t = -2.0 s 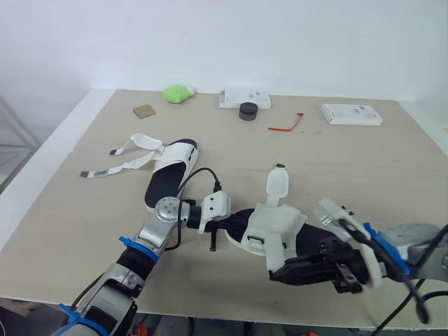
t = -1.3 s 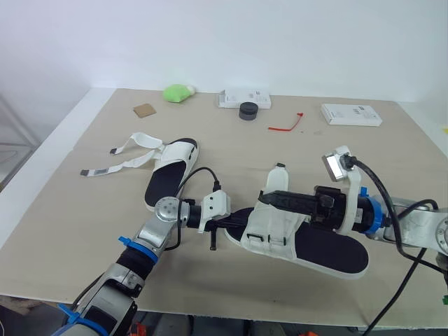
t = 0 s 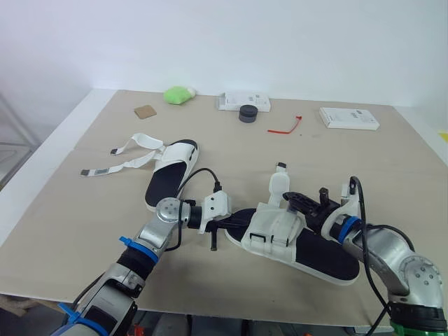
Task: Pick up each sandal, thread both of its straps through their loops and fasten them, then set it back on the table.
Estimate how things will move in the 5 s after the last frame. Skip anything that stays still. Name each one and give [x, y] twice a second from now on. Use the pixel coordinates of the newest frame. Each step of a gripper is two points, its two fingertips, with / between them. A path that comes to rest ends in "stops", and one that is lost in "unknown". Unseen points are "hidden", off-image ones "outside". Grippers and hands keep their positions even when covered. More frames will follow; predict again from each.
right gripper: [283, 197]/[285, 194] [297, 175]/[302, 188] [293, 155]/[302, 167] [271, 161]/[280, 169] [266, 161]/[270, 165] [263, 159]/[266, 162] [259, 155]/[260, 157] [253, 178]/[254, 176] [258, 216]/[259, 214] [287, 208]/[284, 186] [287, 224]/[291, 201]

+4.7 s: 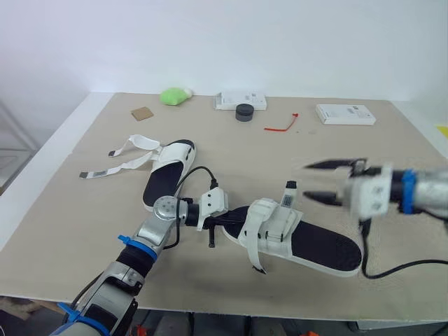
right gripper: [303, 194]/[304, 167] [276, 245]/[282, 224] [255, 270]/[263, 258] [247, 237]/[249, 234] [244, 200]/[246, 198] [247, 204]/[248, 203] [252, 214]/[253, 213] [254, 220]/[256, 218] [254, 222]/[256, 219] [254, 221]/[255, 219] [250, 218]/[252, 216]

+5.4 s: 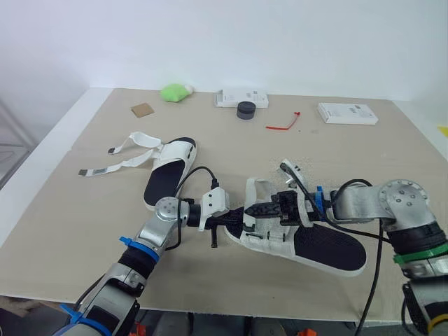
right gripper: [244, 212]/[246, 210] [249, 216]/[251, 214] [252, 220]/[253, 218] [250, 228]/[251, 226] [257, 231]/[260, 226] [264, 234]/[269, 225] [266, 263]/[272, 246] [260, 273]/[268, 254] [259, 240]/[269, 225] [255, 221]/[262, 214] [253, 218]/[257, 215]

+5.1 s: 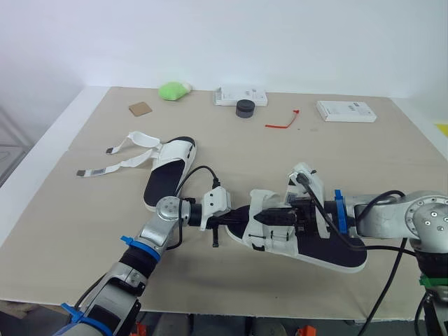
right gripper: [253, 218]/[256, 216] [254, 230]/[259, 223] [275, 225]/[279, 215] [271, 263]/[278, 248] [261, 264]/[266, 254] [253, 257]/[255, 255] [249, 224]/[251, 222] [251, 204]/[252, 204] [256, 193]/[258, 198] [262, 168]/[272, 179] [283, 158]/[291, 164]

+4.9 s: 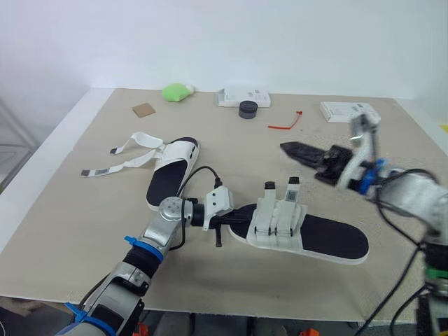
white and black strap sandal: [296, 230] [292, 231] [289, 232] [289, 232] [300, 212] [331, 179] [337, 175] stops
white and black strap sandal: [167, 171] [162, 168] [159, 166] [159, 166] [157, 166] [152, 166] stops
left gripper: [253, 215]/[251, 221] [237, 207]/[236, 211] [219, 203]/[219, 206] [197, 215]/[197, 218] [196, 213]/[196, 216] [200, 194]/[201, 197] [199, 190]/[200, 193] [190, 183]/[195, 186] [178, 172]/[190, 175] [165, 160]/[184, 165] [162, 153]/[178, 156]
right gripper: [280, 145]/[288, 155] [295, 208]/[303, 200] [301, 258]/[311, 236] [277, 253]/[295, 234] [285, 218]/[296, 212] [313, 172]/[321, 169] [325, 168]/[334, 166] [314, 177]/[324, 171] [290, 190]/[300, 179] [266, 202]/[275, 187] [261, 193]/[272, 177]

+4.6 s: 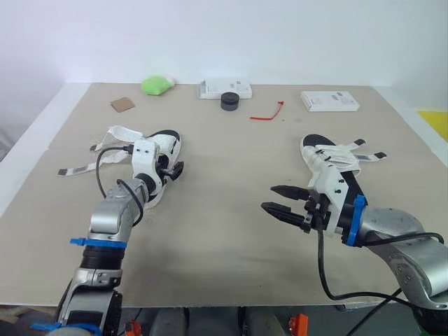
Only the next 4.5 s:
white and black strap sandal: [151, 167] [151, 164] [151, 162] [172, 182] [192, 201] [209, 216] [209, 212] [214, 202] [223, 204] [227, 207]
left gripper: [162, 158]/[183, 162] [161, 152]/[176, 155] [160, 145]/[170, 147] [178, 175]/[185, 179] [195, 204]/[200, 212] [209, 228]/[212, 237] [212, 223]/[214, 232] [216, 213]/[219, 221] [225, 214]/[228, 223] [229, 216]/[232, 225]
right gripper: [261, 205]/[270, 188] [261, 190]/[272, 174] [260, 175]/[274, 159] [267, 188]/[276, 176] [274, 201]/[279, 194] [276, 214]/[278, 210] [262, 219]/[264, 216] [253, 214]/[254, 211] [260, 207]/[262, 202] [260, 208]/[261, 204]

